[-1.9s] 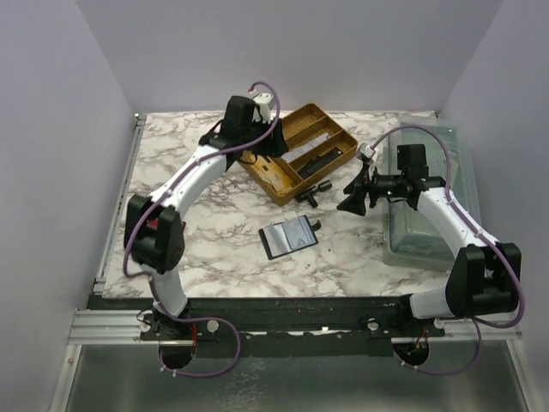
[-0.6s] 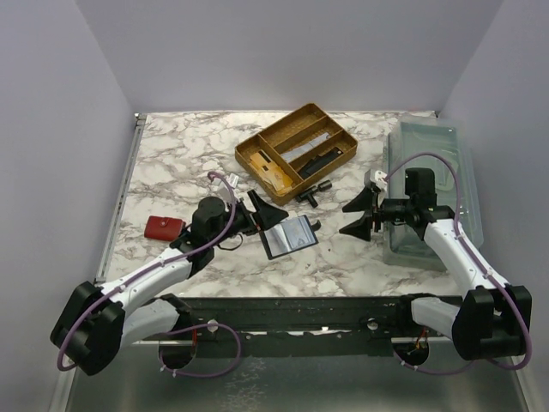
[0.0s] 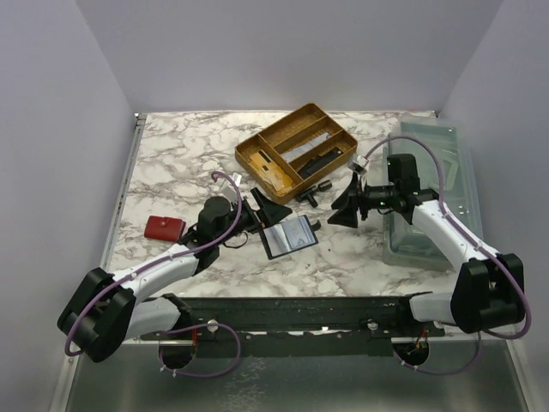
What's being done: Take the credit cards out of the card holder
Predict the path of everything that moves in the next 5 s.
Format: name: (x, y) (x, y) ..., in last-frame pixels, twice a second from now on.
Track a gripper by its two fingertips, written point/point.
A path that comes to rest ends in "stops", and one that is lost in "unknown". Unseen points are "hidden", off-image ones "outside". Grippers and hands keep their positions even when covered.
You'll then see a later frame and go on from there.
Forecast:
robot's left gripper: (275, 216)/(291, 210) (281, 218)/(293, 212) (280, 229)/(288, 226) (280, 234)/(286, 231) (283, 235)/(288, 233) (283, 236)/(290, 232) (282, 237)/(289, 234) (278, 239)/(282, 238) (284, 233)/(284, 233) stops
robot's right gripper: (327, 220)/(330, 207) (312, 212)/(314, 209) (303, 227)/(303, 227) (306, 228)/(306, 228) (301, 230)/(302, 230) (296, 235)/(298, 234) (296, 236)/(299, 236) (298, 234)/(302, 234) stops

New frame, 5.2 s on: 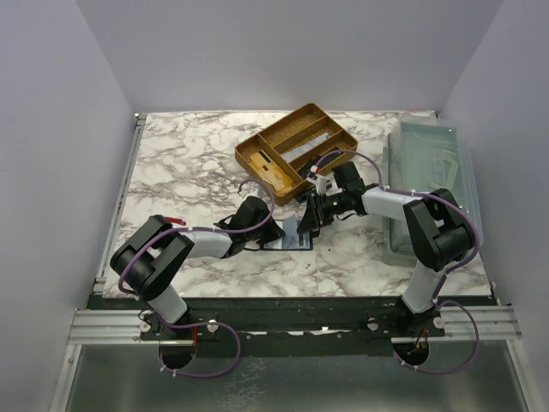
black card holder with clear sleeves: (287, 235) (287, 235) (283, 236) (278, 236) (274, 237) (274, 237) (274, 237) (274, 237) (267, 226) (264, 219) (268, 218)
grey card with black stripe: (300, 235) (300, 235) (295, 236) (290, 238) (286, 239) (286, 239) (286, 239) (286, 239) (278, 229) (275, 222) (277, 220)
robot's left gripper: (282, 233)/(282, 233) (282, 235)/(282, 235) (275, 238)/(279, 236) (265, 237)/(271, 231) (259, 236)/(269, 226) (257, 234)/(266, 222) (258, 235)/(266, 223) (260, 233)/(262, 229) (261, 222)/(261, 222) (260, 217)/(260, 217) (268, 217)/(268, 217)
robot's right gripper: (298, 231)/(300, 230) (291, 237)/(294, 236) (285, 234)/(288, 233) (275, 237)/(278, 235) (271, 232)/(274, 230) (267, 234)/(270, 232) (265, 235)/(270, 234) (267, 235)/(270, 232) (278, 229)/(279, 227) (278, 226)/(277, 225) (278, 223)/(277, 223)

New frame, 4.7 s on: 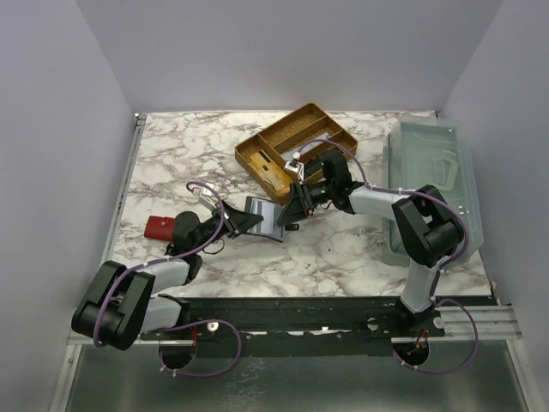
black card holder with clear sleeves: (265, 219) (269, 217) (275, 215) (275, 214) (267, 214) (257, 212) (254, 220) (248, 228) (247, 234) (247, 238) (246, 240)
grey card with black stripe: (276, 221) (278, 220) (282, 217) (283, 217) (283, 217) (283, 216) (289, 191) (294, 163) (300, 144) (303, 140) (301, 145)
robot's left gripper: (262, 216)/(262, 216) (268, 215)/(268, 215) (276, 214)/(276, 214) (274, 212)/(274, 212) (269, 214)/(269, 214) (260, 207)/(260, 207) (255, 213)/(255, 213) (249, 222)/(249, 222) (244, 224)/(244, 224) (240, 234)/(240, 234) (238, 236)/(238, 236)
robot's right gripper: (278, 225)/(277, 224) (279, 221)/(279, 221) (282, 219)/(281, 219) (283, 217)/(283, 217) (280, 220)/(280, 220) (287, 218)/(287, 218) (293, 194)/(293, 194) (297, 164)/(297, 164) (304, 144)/(304, 144) stops

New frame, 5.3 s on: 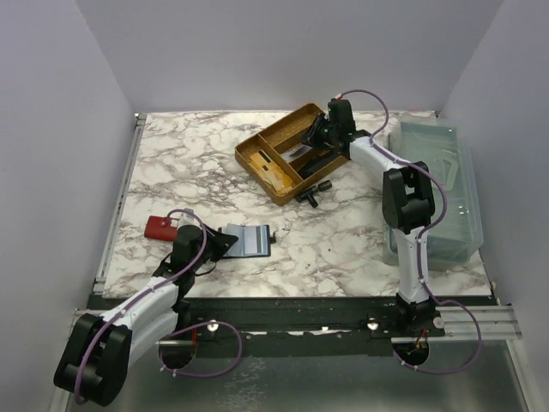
robot's left gripper: (236, 237)/(236, 237) (235, 238)/(235, 238) (234, 237)/(234, 237) (232, 238)/(232, 238) (216, 238)/(227, 229) (227, 231)/(244, 222) (238, 234)/(252, 225) (238, 236)/(253, 224) (238, 240)/(253, 228) (233, 241)/(247, 231) (235, 247)/(244, 240)
robot's right gripper: (299, 139)/(303, 141) (305, 140)/(312, 143) (298, 170)/(299, 163) (309, 201)/(306, 190) (309, 209)/(306, 200) (302, 212)/(298, 204) (299, 214)/(296, 206) (296, 218)/(293, 210) (274, 236)/(274, 231) (257, 233)/(259, 231) (255, 236)/(255, 236)

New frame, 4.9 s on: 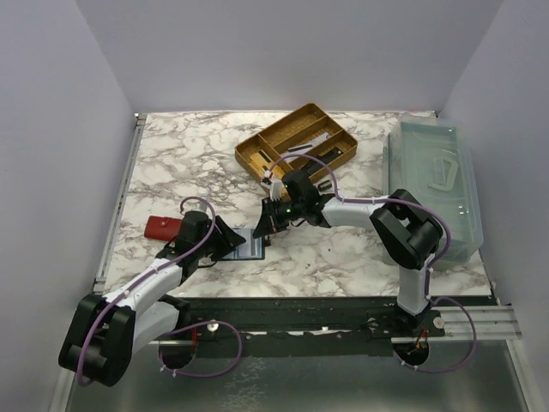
black card holder with clear sleeves: (239, 244) (240, 244) (241, 244) (244, 244) (246, 245) (248, 246) stops
robot's left gripper: (235, 246)/(244, 239) (237, 247)/(243, 242) (239, 246)/(243, 243) (243, 247)/(244, 246) (245, 246)/(246, 246) (247, 247)/(248, 246) (248, 249)/(250, 247) (247, 250)/(250, 246) (247, 250)/(250, 246) (247, 250)/(252, 245) (246, 250)/(256, 240)

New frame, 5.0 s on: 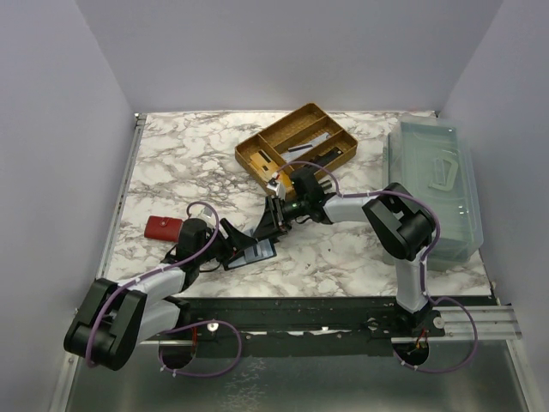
robot's left gripper: (246, 250)/(256, 240) (246, 251)/(256, 241) (247, 251)/(257, 241) (248, 251)/(257, 242) (248, 251)/(257, 243) (249, 251)/(257, 243) (253, 251)/(262, 244) (253, 251)/(262, 243) (257, 254)/(266, 247) (257, 253)/(267, 245) (256, 250)/(267, 241)

